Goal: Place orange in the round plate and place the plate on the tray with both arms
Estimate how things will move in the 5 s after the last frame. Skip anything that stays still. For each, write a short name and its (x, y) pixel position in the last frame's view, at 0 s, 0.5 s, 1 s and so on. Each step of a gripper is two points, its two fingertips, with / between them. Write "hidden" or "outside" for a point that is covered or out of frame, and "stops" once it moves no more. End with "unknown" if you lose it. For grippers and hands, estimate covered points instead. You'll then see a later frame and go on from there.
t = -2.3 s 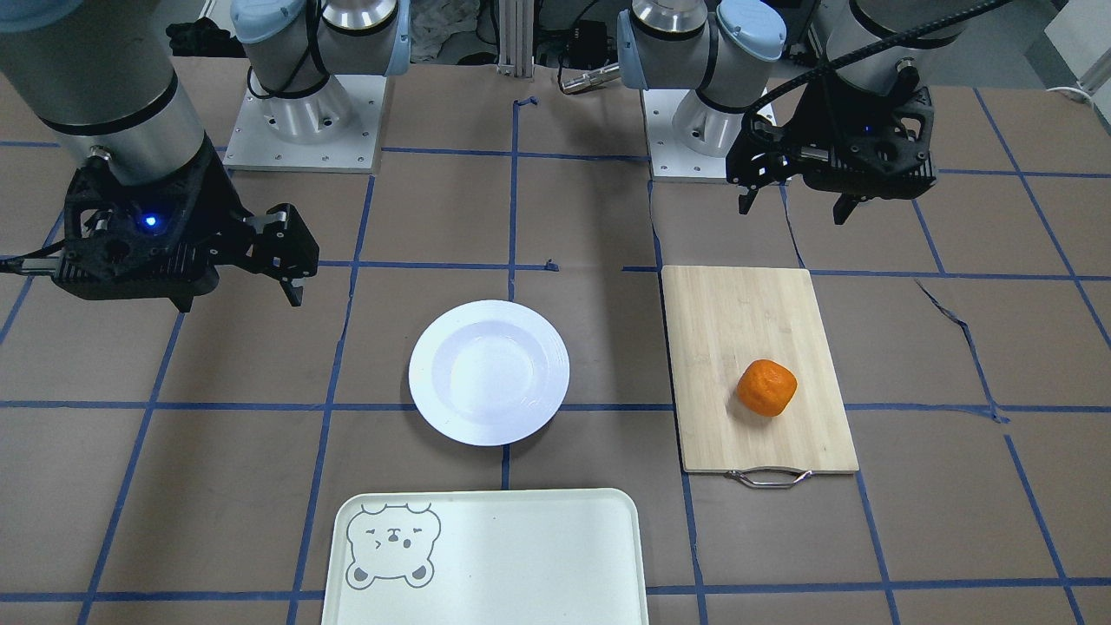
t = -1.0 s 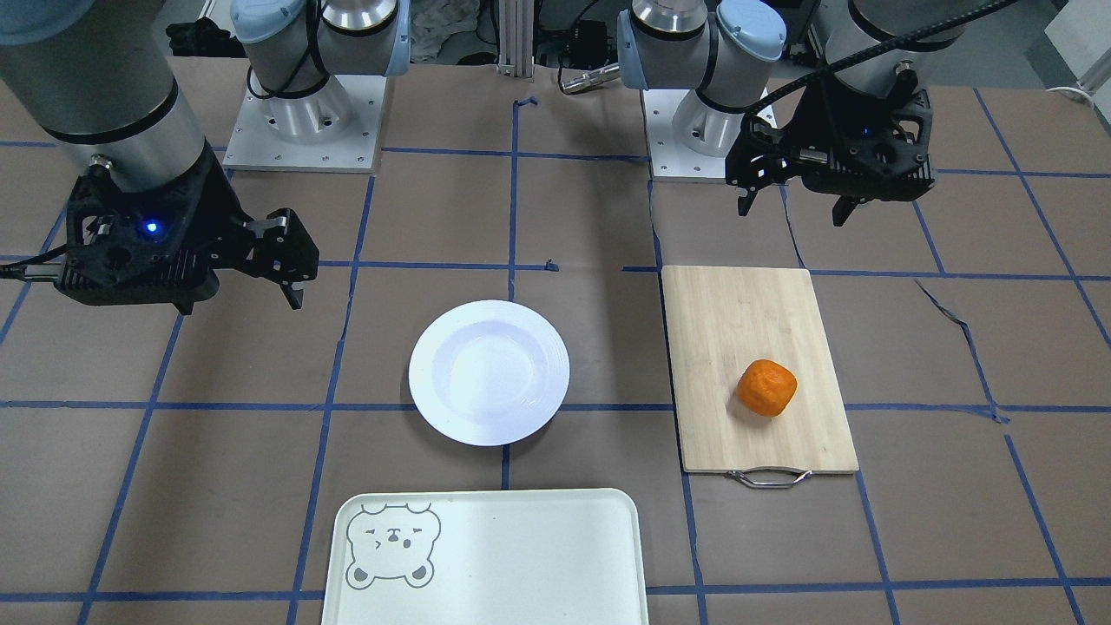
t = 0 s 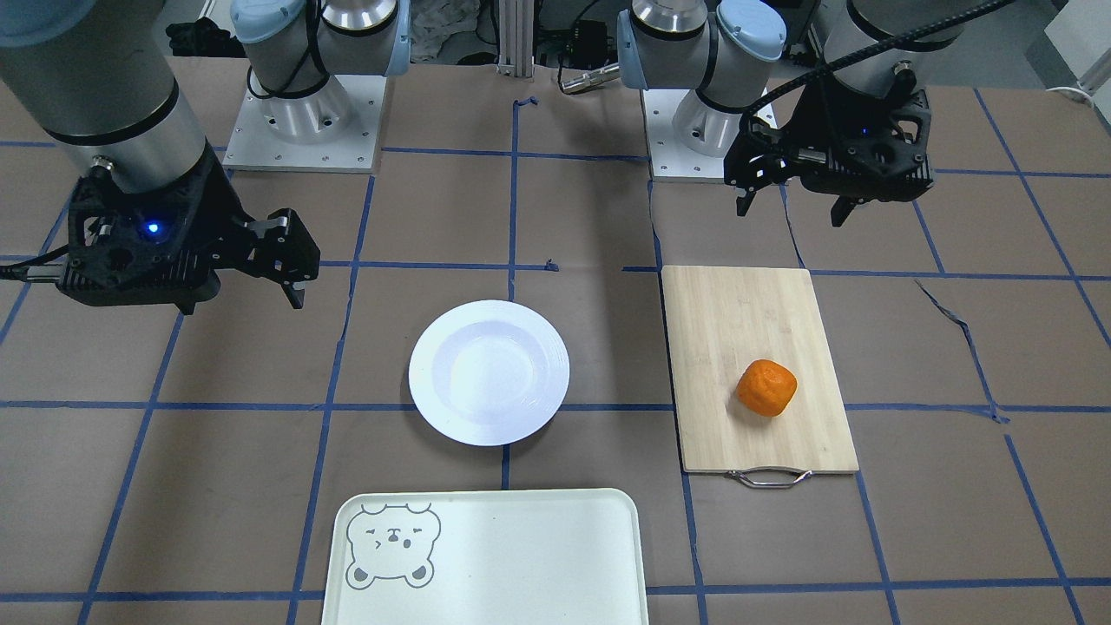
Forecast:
orange: (766, 387) (766, 387) (766, 387) (766, 387) (766, 387) (766, 387) (762, 390) (751, 401) (735, 417) (692, 418) (596, 394)
robot's left gripper: (830, 220)/(744, 212) (838, 233)/(754, 227) (861, 269)/(784, 271) (843, 327)/(780, 343) (819, 346)/(768, 376) (800, 366)/(753, 397) (784, 371)/(739, 402) (782, 382)/(741, 410) (770, 412)/(740, 442) (650, 413)/(618, 445) (546, 372)/(510, 401)

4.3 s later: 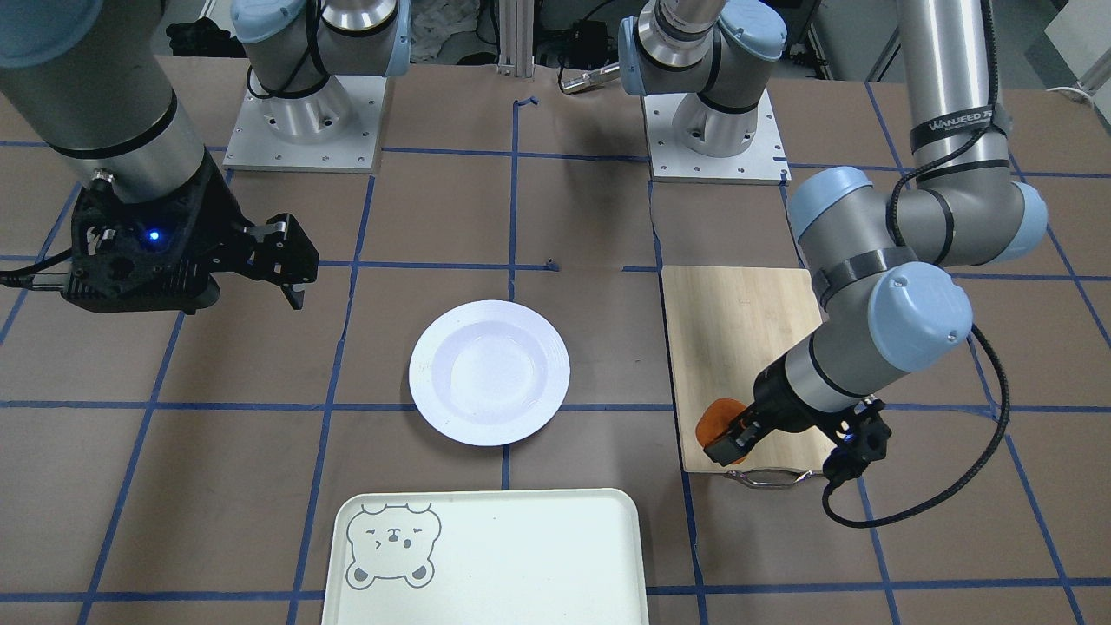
orange: (726, 427) (629, 402) (533, 377) (501, 368) (497, 360) (494, 351) stops
robot's left gripper: (699, 419)/(669, 452) (571, 387)/(536, 417) (529, 363)/(492, 391) (524, 359)/(485, 389) (538, 358)/(487, 391) (638, 380)/(580, 408) (755, 375)/(689, 398) (820, 347)/(750, 366) (840, 290)/(764, 305) (865, 271)/(786, 289) (857, 271)/(779, 287)
robot's right gripper: (299, 306)/(203, 310) (299, 306)/(204, 310) (300, 305)/(205, 309) (300, 304)/(206, 309) (304, 307)/(210, 311) (354, 342)/(275, 351) (415, 382)/(352, 388) (440, 385)/(386, 388) (456, 378)/(406, 382) (467, 373)/(421, 377) (464, 374)/(431, 377)

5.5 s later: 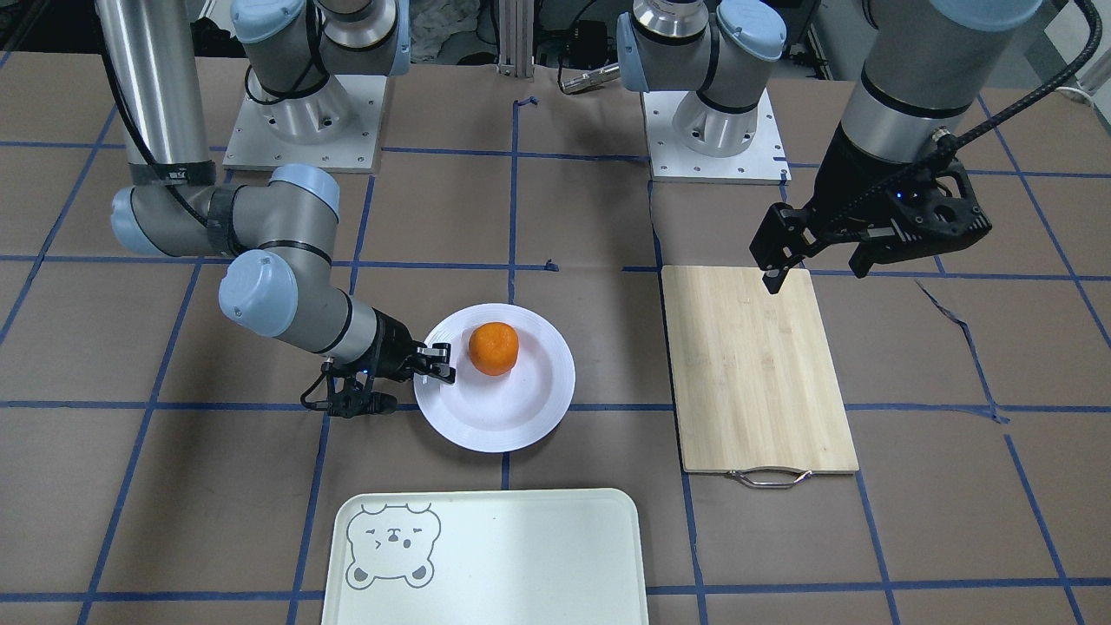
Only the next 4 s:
orange: (493, 349) (495, 384) (497, 446) (500, 567) (501, 579) stops
white round plate: (495, 377) (489, 417) (484, 479) (483, 588) (486, 601) stops
robot's left gripper: (851, 272)/(773, 287) (850, 272)/(772, 288) (850, 271)/(772, 287) (849, 272)/(772, 287) (846, 272)/(769, 287) (843, 272)/(766, 287) (842, 270)/(765, 285) (838, 266)/(759, 276) (832, 265)/(753, 271)
robot's right gripper: (454, 380)/(447, 381) (447, 397)/(444, 397) (434, 469)/(430, 468) (432, 591)/(428, 590) (432, 603)/(416, 598) (387, 595)/(316, 592) (304, 467)/(207, 476) (287, 316)/(186, 324) (295, 295)/(198, 303)

